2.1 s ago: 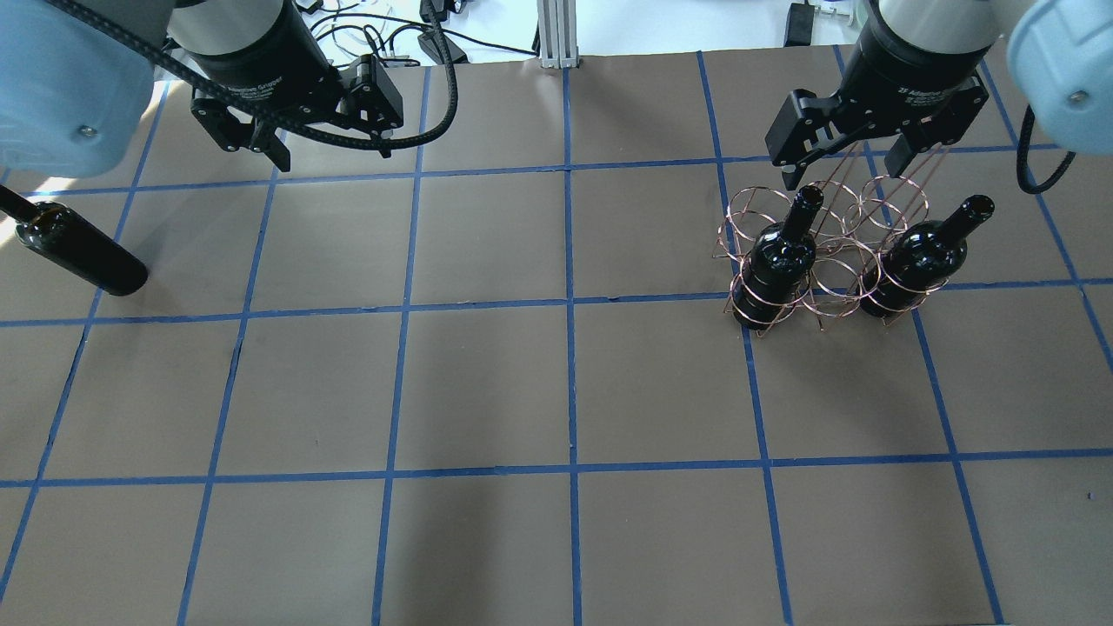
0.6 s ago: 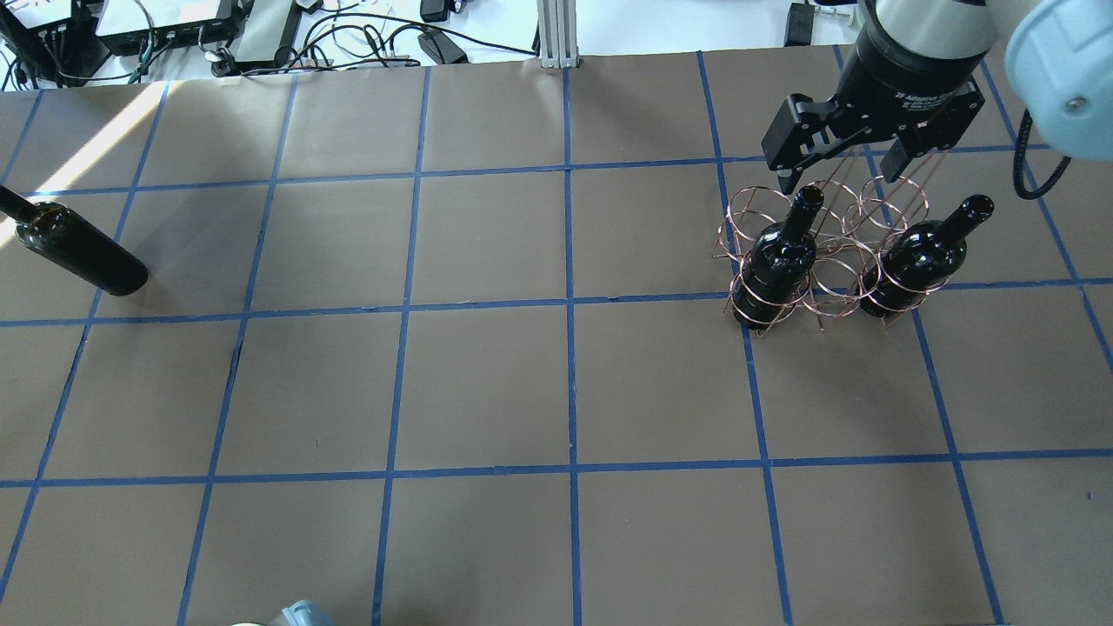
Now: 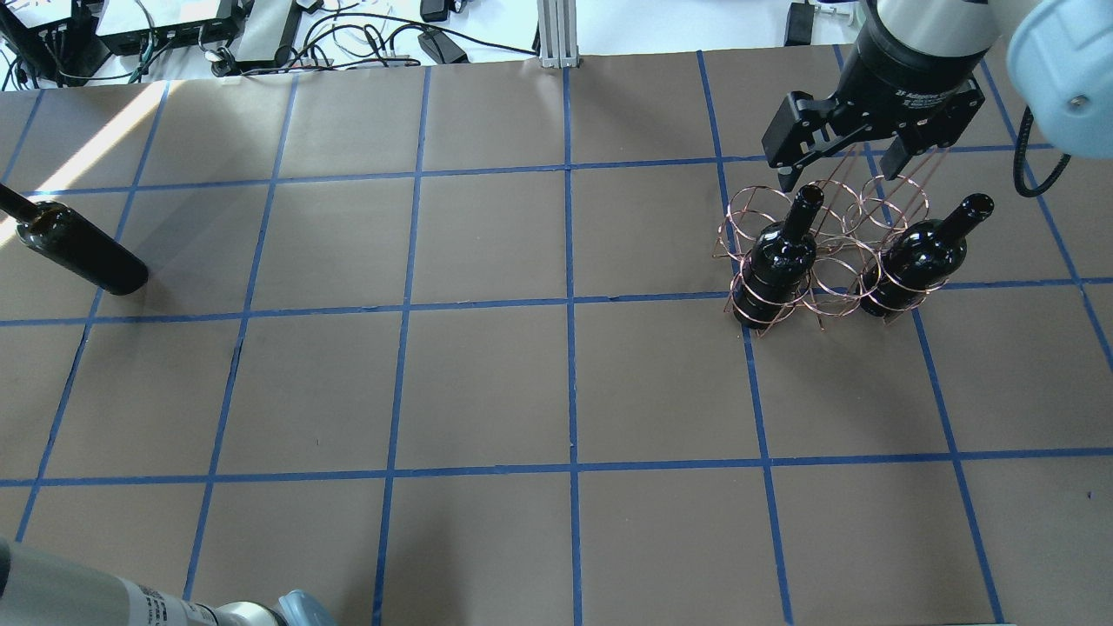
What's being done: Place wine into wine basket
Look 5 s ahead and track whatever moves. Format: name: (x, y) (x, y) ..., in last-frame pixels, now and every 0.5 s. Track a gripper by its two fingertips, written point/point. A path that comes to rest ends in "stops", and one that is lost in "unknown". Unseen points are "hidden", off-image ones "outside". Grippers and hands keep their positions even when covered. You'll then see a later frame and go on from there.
dark wine bottle: (77, 245) (77, 245) (77, 245) (75, 245) (70, 245) (87, 247) (185, 270) (297, 324) (354, 361) (366, 372) (382, 381)
robot's left gripper: outside outside/(53, 186) outside/(54, 192) outside/(34, 205) outside/(13, 207) (12, 207)/(37, 208) (113, 229)/(139, 227) (262, 288)/(292, 281) (307, 347)/(338, 337) (320, 347)/(349, 336) (337, 352)/(365, 339)
robot's right gripper: (787, 184)/(882, 174) (786, 182)/(881, 171) (789, 180)/(884, 169) (788, 181)/(884, 171) (789, 180)/(884, 169) (791, 179)/(887, 169) (790, 177)/(885, 167) (799, 174)/(898, 163) (807, 169)/(911, 157) stops

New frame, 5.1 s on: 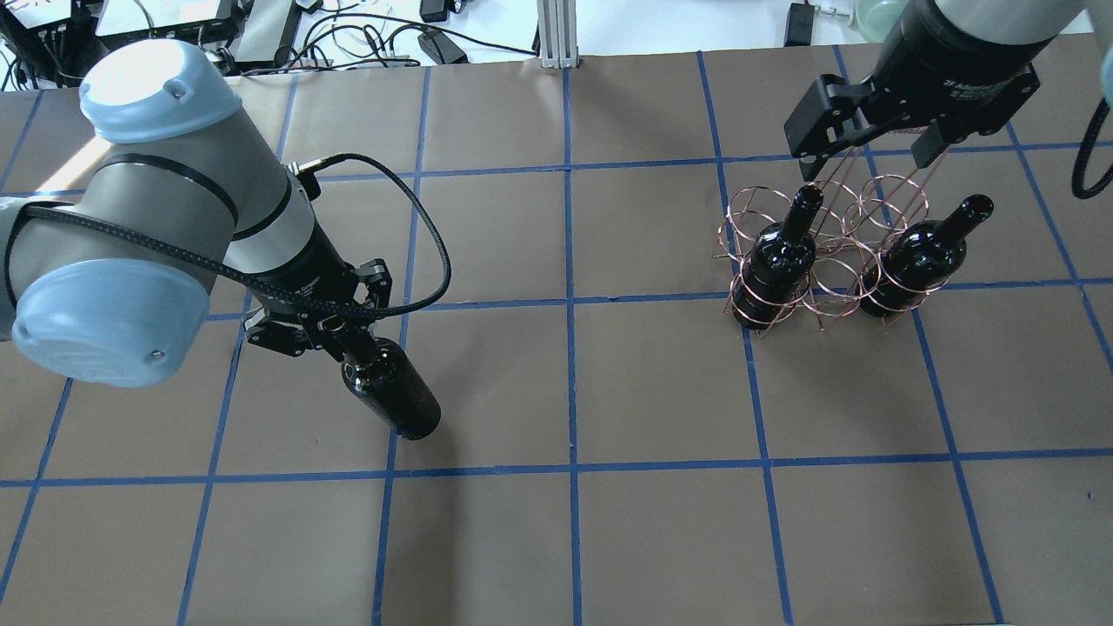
robot's left gripper: (342, 354)/(370, 341) (347, 356)/(375, 344) (319, 353)/(385, 325) (235, 300)/(322, 266) (1, 302)/(104, 278) outside/(21, 273) outside/(5, 270) stops
robot's right gripper: (808, 171)/(912, 159) (807, 173)/(912, 161) (808, 178)/(913, 167) (773, 180)/(879, 183) (635, 215)/(734, 230) (484, 259)/(568, 281) (376, 294)/(455, 316) (337, 324)/(417, 342) (325, 356)/(401, 370) (335, 372)/(404, 384) (347, 377)/(392, 386)

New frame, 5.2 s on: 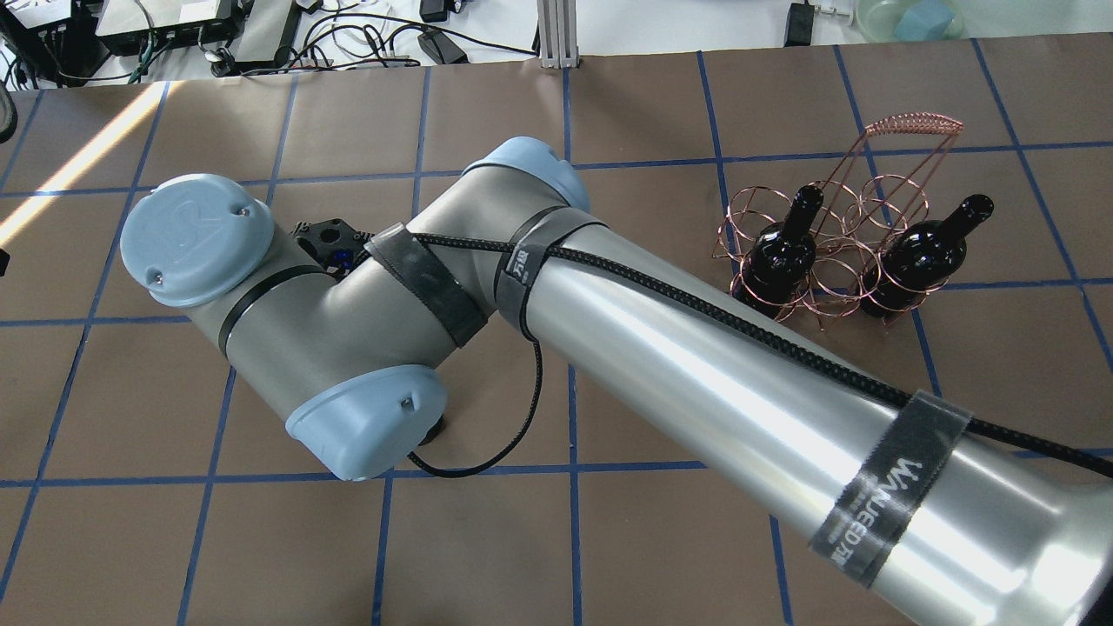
dark wine bottle: (393, 398) hidden hidden (537, 313) (631, 280) (730, 259) (810, 245) (888, 230) (935, 214) (926, 193) (907, 193)
robot's left gripper: outside outside/(5, 270) outside/(9, 275) outside/(64, 266) (123, 261)/(228, 241) (204, 231)/(302, 218) (220, 195)/(315, 182) (208, 173)/(306, 163) (209, 172)/(307, 163) (203, 168)/(301, 164) (199, 167)/(298, 164)
robot's right gripper: (350, 378)/(385, 385) (348, 380)/(376, 386) (360, 350)/(390, 357) (467, 291)/(501, 298) (618, 232)/(656, 238) (729, 219)/(771, 222) (805, 196)/(847, 198) (913, 169)/(954, 171) (972, 154)/(1011, 154) (962, 133)/(999, 134) (941, 134)/(975, 135)

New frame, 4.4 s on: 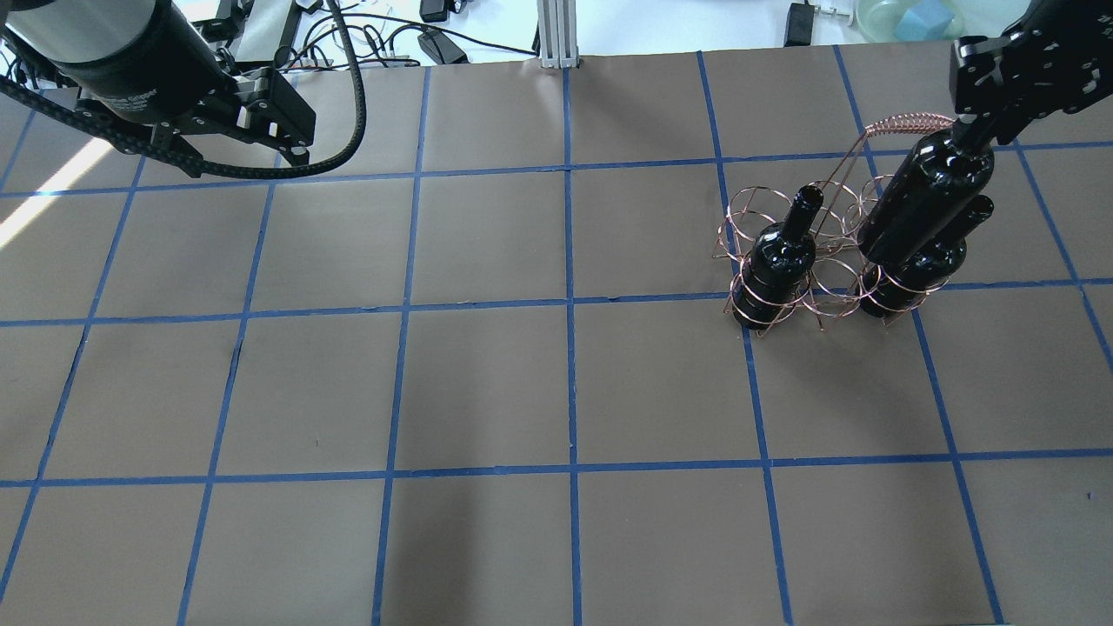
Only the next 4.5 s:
dark wine bottle: (929, 193) (910, 193) (892, 205) (881, 217) (871, 234) (861, 247) (854, 257) (849, 265) stops
robot's right gripper: (964, 135)/(1001, 135) (944, 134)/(979, 134) (924, 149)/(957, 151) (913, 163)/(945, 165) (900, 178)/(931, 180) (883, 194)/(913, 197) (875, 207)/(904, 209) (870, 197)/(915, 201) (852, 158)/(926, 164) (794, 173)/(876, 180)

